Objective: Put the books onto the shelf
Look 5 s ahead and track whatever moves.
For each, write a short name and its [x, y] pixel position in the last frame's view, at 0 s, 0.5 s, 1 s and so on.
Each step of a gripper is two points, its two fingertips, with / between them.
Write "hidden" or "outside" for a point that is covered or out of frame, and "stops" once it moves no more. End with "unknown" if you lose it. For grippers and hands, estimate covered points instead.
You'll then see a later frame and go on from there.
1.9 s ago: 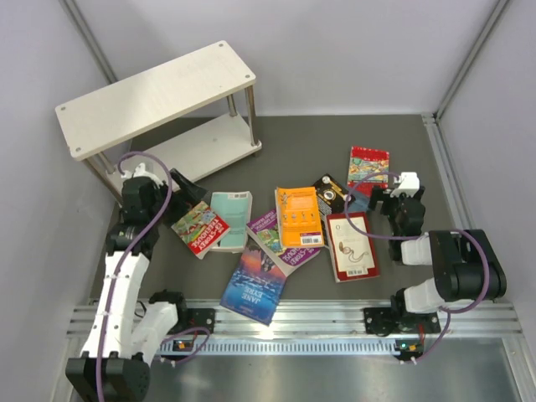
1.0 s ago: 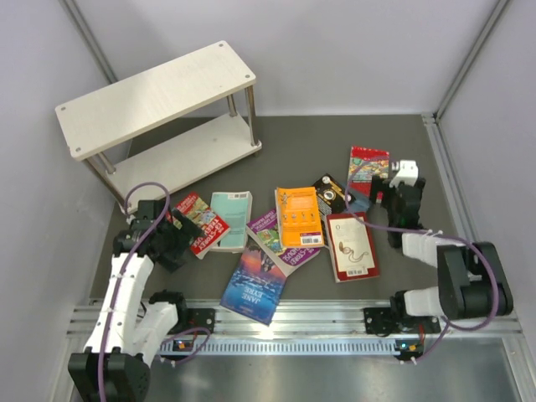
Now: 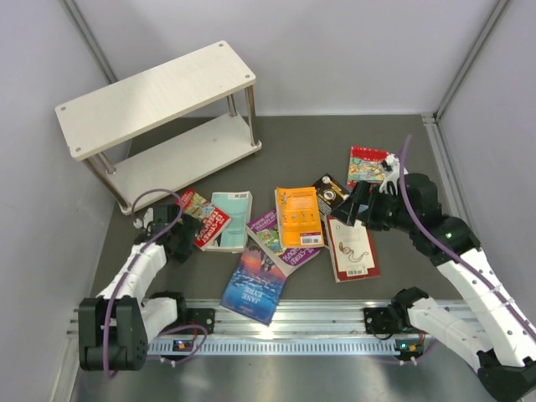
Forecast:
red 13-Storey Treehouse book: [199, 219] [203, 216] [212, 211] [237, 117] [232, 69] [220, 59] [211, 56] [218, 59] stops
robot's left gripper: [191, 252]/[204, 229] [198, 226]/[198, 225] [203, 229]/[204, 227] [224, 134]/[227, 133] [220, 76]/[223, 74] [212, 72]/[215, 70] [202, 72]/[204, 69] [195, 77]/[215, 56] [182, 105]/[207, 85] [239, 209]/[265, 200] [273, 205]/[297, 196]
robot's right gripper: [333, 212]/[357, 215] [337, 222]/[362, 226] [338, 226]/[363, 231] [335, 233]/[359, 237] [336, 233]/[359, 237] [337, 232]/[362, 233] [337, 228]/[362, 228] [337, 228]/[363, 228] [336, 224]/[362, 226] [303, 211]/[330, 213] [301, 228]/[324, 235]

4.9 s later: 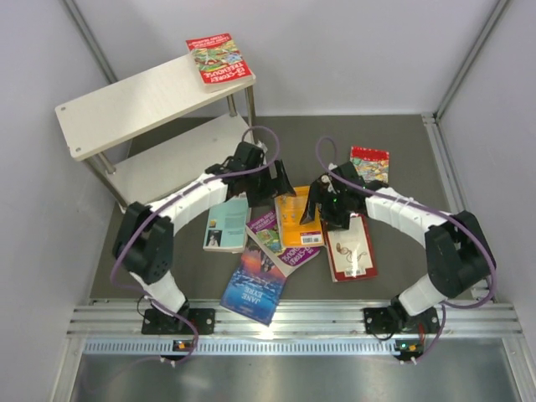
orange book: [299, 217] [301, 216] [301, 214] [302, 193] [303, 183] [302, 174] [295, 101] [262, 64] [225, 44] [223, 55] [216, 55]
cream book with red border: [349, 247] [366, 260] stops
robot's left gripper: [271, 203]/[295, 195] [279, 211]/[292, 207] [282, 209]/[283, 209] [268, 191]/[287, 179] [282, 203]/[296, 190] [285, 192]/[286, 191] [278, 134]/[281, 132] [221, 34]/[222, 31] [210, 53]/[212, 50] [208, 64]/[209, 61] [194, 64]/[195, 61]
robot's right gripper: [302, 223]/[325, 229] [302, 235]/[317, 240] [310, 235]/[312, 235] [313, 209]/[315, 209] [303, 206]/[304, 207] [303, 207]/[303, 209] [307, 187]/[315, 202] [325, 204]/[336, 219] [327, 203]/[341, 218] stops

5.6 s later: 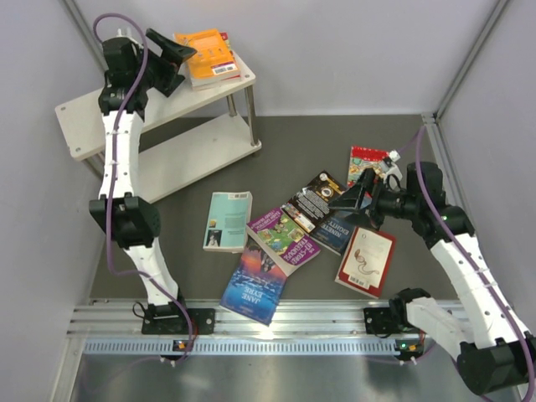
black book: [317, 203] [317, 203] [317, 203] [317, 203] [311, 198] [305, 192] [302, 185] [295, 184] [292, 188] [291, 189] [289, 183]
robot's left gripper: [182, 76]/[193, 50] [160, 91]/[179, 68] [176, 162]/[200, 145] [202, 198]/[228, 184] [194, 205]/[220, 190] [191, 209]/[218, 195] [218, 205]/[240, 193] [258, 190]/[272, 178] [273, 202]/[284, 192] [268, 207]/[274, 195] [273, 198]/[275, 187]
robot's right gripper: [329, 204]/[344, 218] [331, 207]/[349, 221] [332, 206]/[354, 223] [320, 205]/[337, 224] [303, 198]/[309, 207] [306, 202]/[306, 203] [310, 197]/[311, 198] [309, 198]/[310, 199] [307, 198]/[307, 198] stops

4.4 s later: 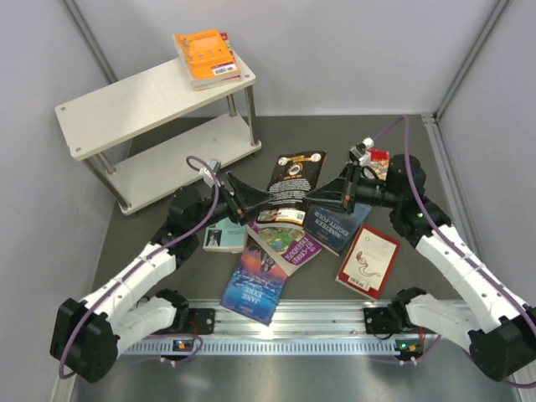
black book: [291, 189] [289, 184] [287, 178] [287, 176] [288, 170] [289, 163] [281, 139] [223, 14] [210, 29] [205, 45] [202, 53]
robot's left gripper: [268, 208]/[274, 195] [273, 199]/[275, 188] [275, 185]/[276, 182] [272, 188]/[275, 183] [272, 188]/[276, 184] [273, 187]/[276, 185] [273, 152]/[276, 149] [208, 25]/[209, 21] [199, 52]/[201, 47] [195, 61]/[198, 56] [184, 68]/[199, 44]
robot's right gripper: [307, 197]/[307, 198] [305, 194]/[305, 194] [305, 194]/[305, 195] [305, 192]/[305, 193] [307, 193]/[307, 193] [311, 193]/[311, 193] [316, 177]/[322, 192] [323, 177]/[329, 192] [323, 182]/[330, 197] stops

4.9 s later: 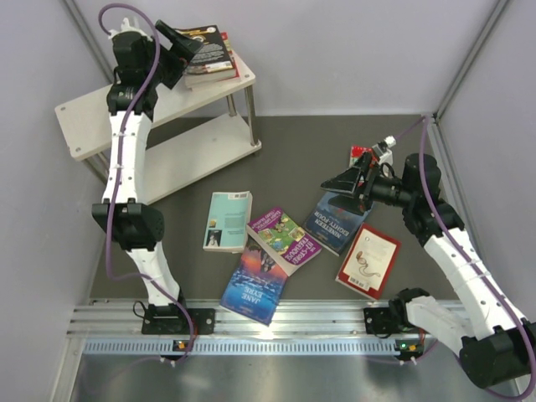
purple Treehouse book: [283, 241] [283, 241] [283, 241] [283, 241] [283, 241] [283, 241] [283, 241] [283, 241] [282, 240] [277, 227] [263, 158]
robot's left gripper: [184, 68]/[199, 44] [161, 75]/[182, 53] [150, 72]/[173, 50] [175, 82]/[196, 62] [190, 80]/[207, 64] [188, 84]/[212, 65] [141, 95]/[169, 73] [212, 212]/[238, 199] [217, 219]/[243, 206] [204, 232]/[230, 219] [203, 238]/[228, 224]
robot's right gripper: [321, 185]/[328, 200] [321, 186]/[329, 200] [321, 186]/[329, 201] [323, 189]/[332, 204] [323, 190]/[333, 204] [323, 190]/[333, 204] [321, 193]/[332, 206] [304, 230]/[325, 243] [299, 255]/[316, 275] [283, 249]/[289, 259] [287, 238]/[291, 241]

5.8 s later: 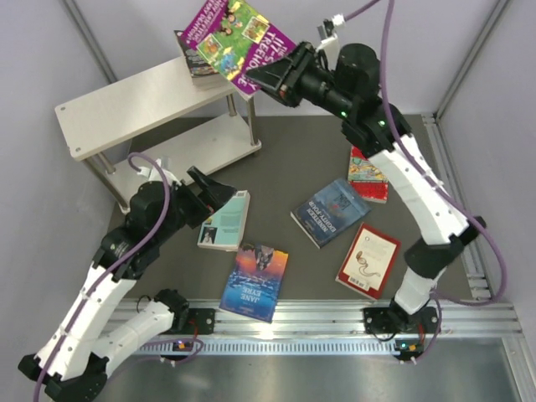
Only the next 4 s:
purple Treehouse book: [239, 42] [225, 34] [230, 23] [221, 31] [214, 46] [214, 51] stops
robot's left gripper: [215, 205]/[235, 189] [213, 199]/[234, 183] [206, 200]/[229, 186] [204, 201]/[229, 189] [203, 201]/[227, 188] [204, 202]/[228, 189] [205, 202]/[229, 189] [220, 194]/[244, 181] [223, 190]/[248, 177]
robot's right gripper: [248, 76]/[250, 79] [221, 57]/[223, 62] [219, 45]/[219, 50] [210, 59]/[210, 64] [206, 61]/[207, 75] [201, 54]/[203, 82] [192, 84]/[200, 108] [281, 62]/[281, 64] [256, 70]/[257, 71]

